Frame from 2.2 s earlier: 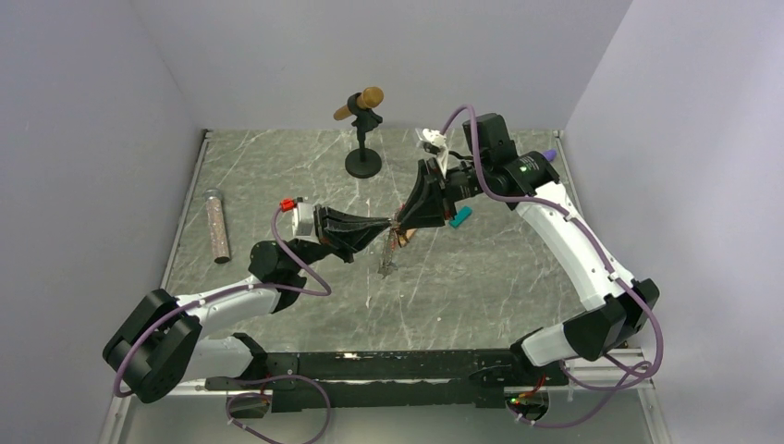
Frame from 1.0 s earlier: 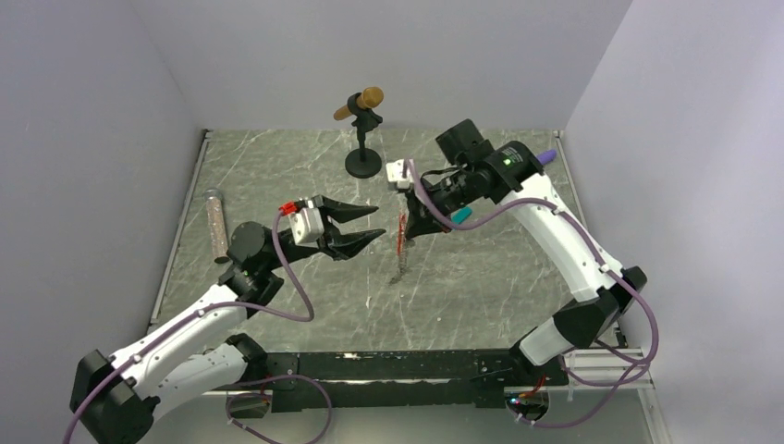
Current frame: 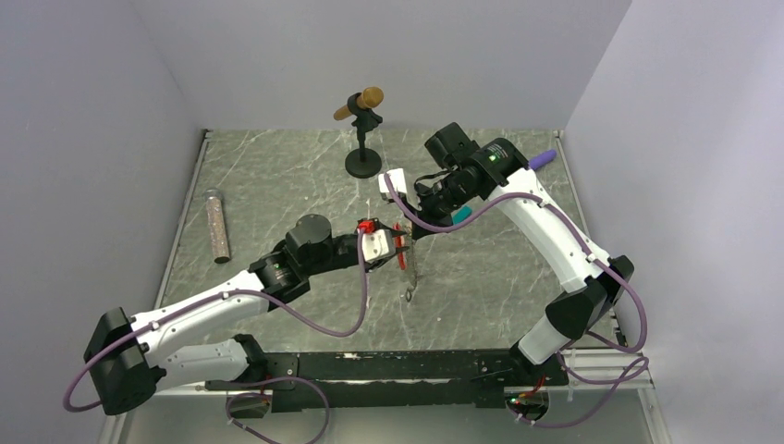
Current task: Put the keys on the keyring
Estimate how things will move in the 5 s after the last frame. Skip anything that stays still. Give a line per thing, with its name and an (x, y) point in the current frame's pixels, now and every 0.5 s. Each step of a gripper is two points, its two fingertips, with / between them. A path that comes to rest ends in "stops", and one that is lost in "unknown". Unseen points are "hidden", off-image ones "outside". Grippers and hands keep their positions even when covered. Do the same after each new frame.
red-handled keyring with keys: (405, 255) (407, 250) (407, 254) (406, 255) (403, 255) (399, 240) (399, 226) (398, 218) (404, 209) stops
robot's left gripper: (406, 234)/(409, 246) (412, 233)/(413, 238) (410, 233)/(412, 239) (411, 236)/(411, 236) (403, 240)/(403, 240) (393, 228)/(393, 228) (396, 200)/(396, 200) (401, 188)/(401, 188) (407, 185)/(407, 185) stops
robot's right gripper: (413, 237)/(413, 237) (414, 238)/(414, 238) (413, 238)/(413, 238) (413, 239)/(413, 239) (413, 240)/(411, 229) (412, 237)/(409, 226) (411, 219)/(409, 208) (418, 201)/(416, 191) (415, 197)/(414, 187) (414, 200)/(413, 192) (418, 194)/(417, 192)

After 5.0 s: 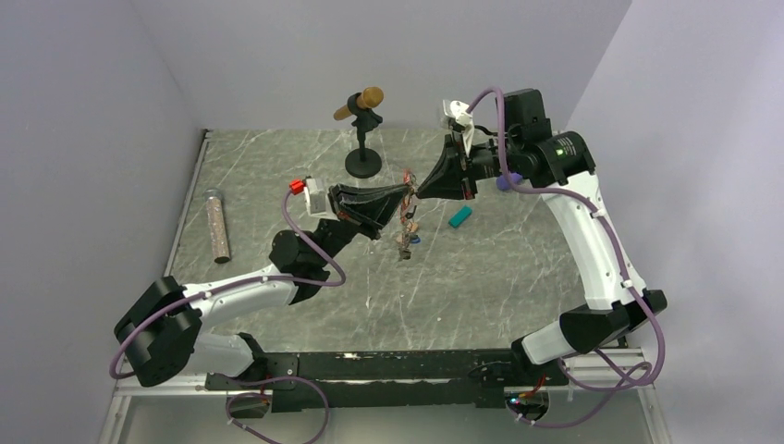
red-handled keyring with keys: (408, 211) (406, 210) (409, 205) (406, 217) (401, 223) (396, 229) (400, 250) (392, 247) (382, 242) (361, 239) (344, 239)
robot's left gripper: (408, 186)/(408, 186) (409, 186)/(409, 186) (411, 188)/(411, 188) (414, 192)/(414, 192) (416, 196)/(416, 196) (401, 201)/(401, 201) (394, 231)/(394, 231) (392, 220)/(392, 220) (388, 222)/(388, 222) (337, 230)/(337, 230) (291, 209)/(322, 211)
robot's right gripper: (418, 193)/(418, 192) (419, 190)/(419, 190) (422, 186)/(422, 186) (418, 205)/(418, 205) (421, 209)/(421, 203) (443, 212)/(443, 202) (446, 242)/(444, 227) (447, 263)/(443, 248) (460, 262)/(462, 248) (471, 259)/(476, 247) (477, 255)/(483, 243)

